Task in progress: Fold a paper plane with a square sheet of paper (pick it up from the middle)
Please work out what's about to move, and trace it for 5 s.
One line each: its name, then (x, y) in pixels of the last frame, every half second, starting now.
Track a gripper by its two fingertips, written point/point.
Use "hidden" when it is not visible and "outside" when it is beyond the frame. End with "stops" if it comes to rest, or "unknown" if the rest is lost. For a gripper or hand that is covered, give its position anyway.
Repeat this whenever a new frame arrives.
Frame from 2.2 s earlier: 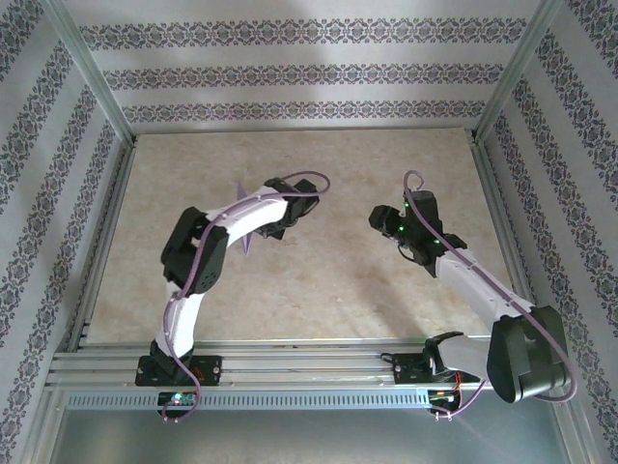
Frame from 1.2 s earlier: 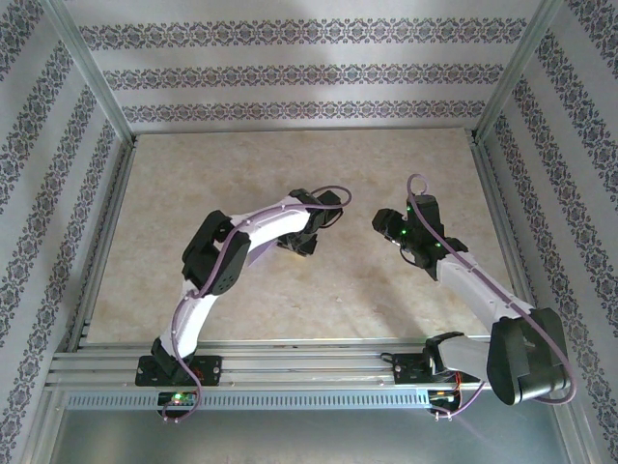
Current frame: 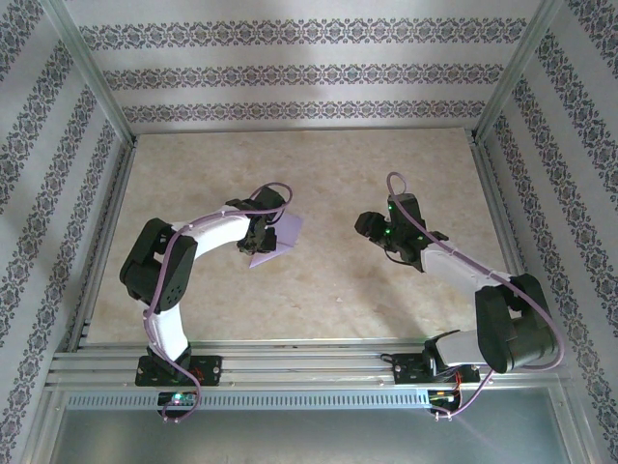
purple folded paper: (277, 236) (283, 237) (298, 242) (305, 244) (310, 246) (310, 246) (311, 246) (316, 246) (326, 250) stops
robot's left gripper: (258, 247)/(263, 247) (260, 249)/(263, 249) (285, 258)/(288, 258) (290, 260)/(292, 260) (290, 260)/(292, 260) (290, 260)/(292, 260) (286, 257)/(290, 257) (287, 245)/(304, 250) (310, 256)/(322, 272) (318, 259)/(324, 271) (319, 261)/(323, 269)
robot's right gripper: (359, 223)/(372, 231) (350, 225)/(362, 232) (348, 229)/(359, 237) (325, 257)/(333, 265) (319, 252)/(325, 259) (313, 246)/(317, 251) (313, 252)/(313, 252) (321, 250)/(321, 250) (332, 254)/(332, 254) stops

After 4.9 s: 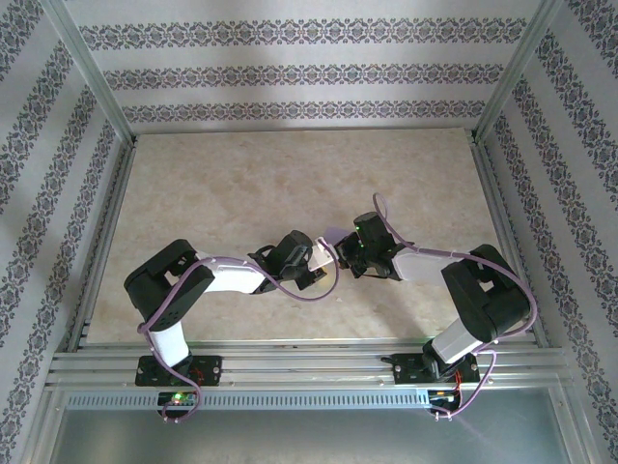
purple folded paper: (327, 250) (328, 251) (329, 251) (326, 246) (320, 241) (313, 239) (310, 238) (307, 238) stops
robot's left gripper: (319, 260)/(323, 270) (320, 263)/(323, 268) (321, 267)/(324, 271) (318, 266)/(321, 269) (310, 256)/(313, 257) (308, 256)/(311, 256) (307, 255)/(312, 255) (307, 255)/(312, 255) (304, 255)/(309, 255) (302, 255)/(304, 254) (302, 255)/(304, 254)
robot's right gripper: (332, 256)/(332, 256) (333, 253)/(336, 259) (337, 246)/(344, 260) (350, 236)/(361, 249) (349, 238)/(360, 248) (324, 235)/(330, 238) (309, 236)/(313, 238) (307, 237)/(311, 239) (306, 238)/(310, 240) (310, 236)/(314, 238) (313, 236)/(326, 240)

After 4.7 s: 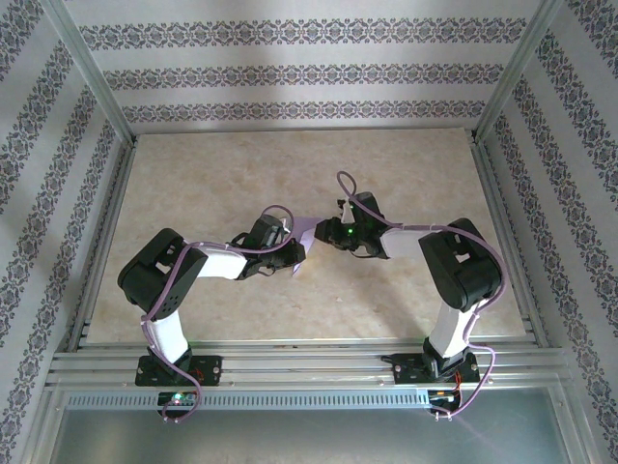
robot's left gripper: (302, 255)/(304, 254) (302, 255)/(304, 254) (302, 254)/(305, 253) (302, 254)/(304, 253) (301, 254)/(303, 253) (301, 254)/(302, 253) (301, 254)/(302, 253) (302, 254)/(303, 253) (302, 254)/(304, 253) (299, 255)/(305, 252) (288, 262)/(297, 258)
robot's right gripper: (314, 234)/(321, 237) (312, 233)/(326, 237) (309, 237)/(325, 239) (307, 238)/(326, 239) (307, 237)/(326, 239) (306, 230)/(314, 232) (302, 239)/(305, 241) stops

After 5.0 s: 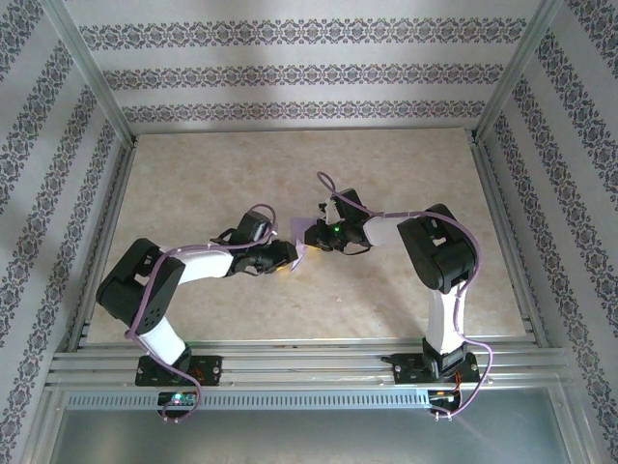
robot's left gripper: (289, 262)/(297, 258) (292, 261)/(298, 258) (294, 264)/(297, 262) (293, 262)/(297, 260) (296, 266)/(298, 265) (297, 270)/(300, 269) (296, 270)/(299, 269) (298, 255)/(302, 253) (301, 262)/(303, 261) (300, 266)/(303, 265) (301, 267)/(302, 266)

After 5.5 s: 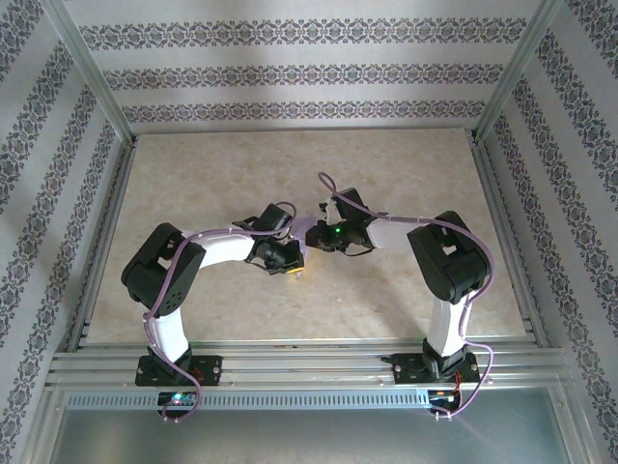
robot's left gripper: (301, 268)/(302, 267) (301, 268)/(301, 268) (298, 264)/(302, 263) (288, 275)/(294, 272) (293, 272)/(294, 271) (290, 270)/(295, 269) (297, 264)/(298, 264) (295, 270)/(296, 270) (297, 272)/(298, 271) (295, 272)/(297, 272) (294, 276)/(296, 276)

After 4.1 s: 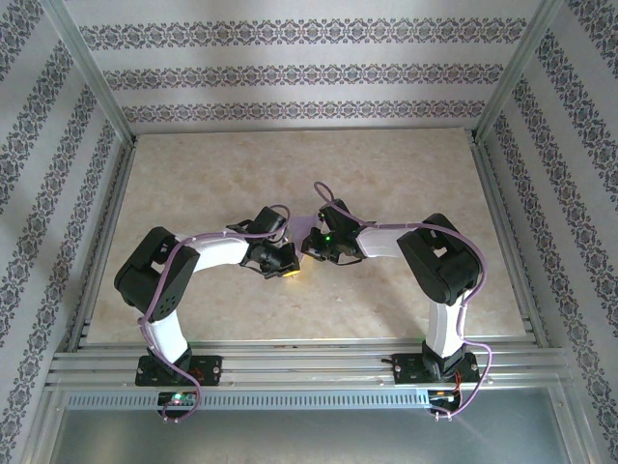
robot's left gripper: (297, 271)/(298, 271) (294, 275)/(296, 275) (294, 276)/(296, 276) (292, 262)/(294, 262) (293, 271)/(294, 271) (293, 272)/(293, 272) (293, 272)/(293, 272) (293, 272)/(293, 272) (292, 278)/(292, 278) (292, 260)/(293, 259) (294, 258)/(294, 258)

